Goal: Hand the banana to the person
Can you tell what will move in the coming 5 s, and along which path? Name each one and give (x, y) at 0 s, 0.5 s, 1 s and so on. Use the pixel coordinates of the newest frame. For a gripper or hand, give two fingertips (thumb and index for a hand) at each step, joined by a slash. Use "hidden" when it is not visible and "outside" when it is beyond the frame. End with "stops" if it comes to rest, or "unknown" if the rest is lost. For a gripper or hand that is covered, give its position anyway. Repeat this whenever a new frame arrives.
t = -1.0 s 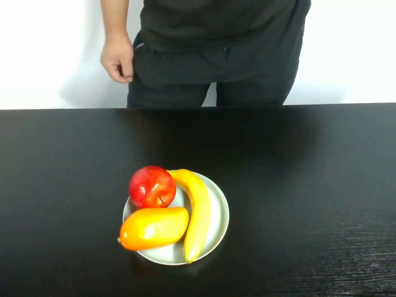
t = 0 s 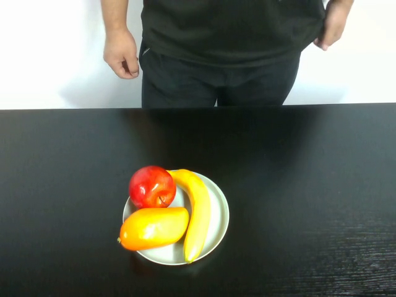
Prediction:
yellow banana: (198, 211) (198, 211) (198, 211) (198, 211) (198, 211) (198, 211) (200, 205) (207, 191) (213, 176) (206, 133) (194, 100)
pale green plate: (176, 218) (176, 218) (176, 218) (176, 218) (176, 218) (176, 218) (176, 217) (177, 213) (178, 210) stops
red apple: (152, 187) (152, 187) (152, 187) (152, 187) (152, 187) (152, 187) (154, 186) (157, 182) (161, 178) stops
orange mango: (153, 228) (153, 228) (153, 228) (153, 228) (153, 228) (153, 228) (153, 226) (153, 222) (152, 217) stops
hand on the left: (135, 74)/(131, 78) (135, 77)/(131, 82) (135, 81)/(131, 86) (135, 85)/(131, 90) (131, 77)/(127, 83) (143, 74)/(137, 83) (150, 84)/(146, 90) (168, 109)/(176, 112) (185, 133)/(206, 134) (169, 134)/(215, 148) (151, 132)/(209, 151)
hand on the right: (324, 49)/(316, 43) (316, 53)/(312, 49) (307, 57)/(308, 55) (298, 61)/(304, 61) (292, 68)/(293, 69) (288, 70)/(294, 72) (293, 66)/(297, 67) (297, 61)/(298, 63) (302, 57)/(300, 58) (304, 51)/(306, 53) (307, 49)/(312, 50)
robot's left gripper: outside outside (4, 255)/(4, 255) (87, 209)/(87, 209) (199, 215)/(200, 215) (187, 197)/(216, 209) (186, 206)/(214, 217) (196, 208)/(211, 215) (216, 182)/(230, 194) (223, 95)/(231, 115) (199, 97)/(205, 114)

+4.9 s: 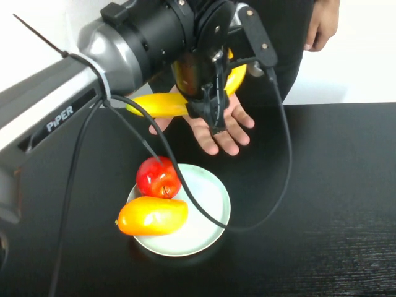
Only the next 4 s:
yellow banana: (195, 99) (192, 105) (184, 107) (183, 105) (182, 103) (180, 102) (177, 103) stops
hand on the left: (153, 132)/(213, 153) (146, 133)/(195, 142) (144, 140)/(189, 113) (142, 139)/(188, 110) (141, 138)/(186, 107) (139, 137)/(183, 105) (137, 138)/(180, 105) (135, 138)/(178, 106) (134, 139)/(177, 106)
robot's left gripper: (203, 96)/(209, 114) (200, 94)/(212, 121) (193, 64)/(213, 101) (124, 137)/(125, 139) (37, 232)/(38, 232) (25, 244)/(25, 244) outside outside outside

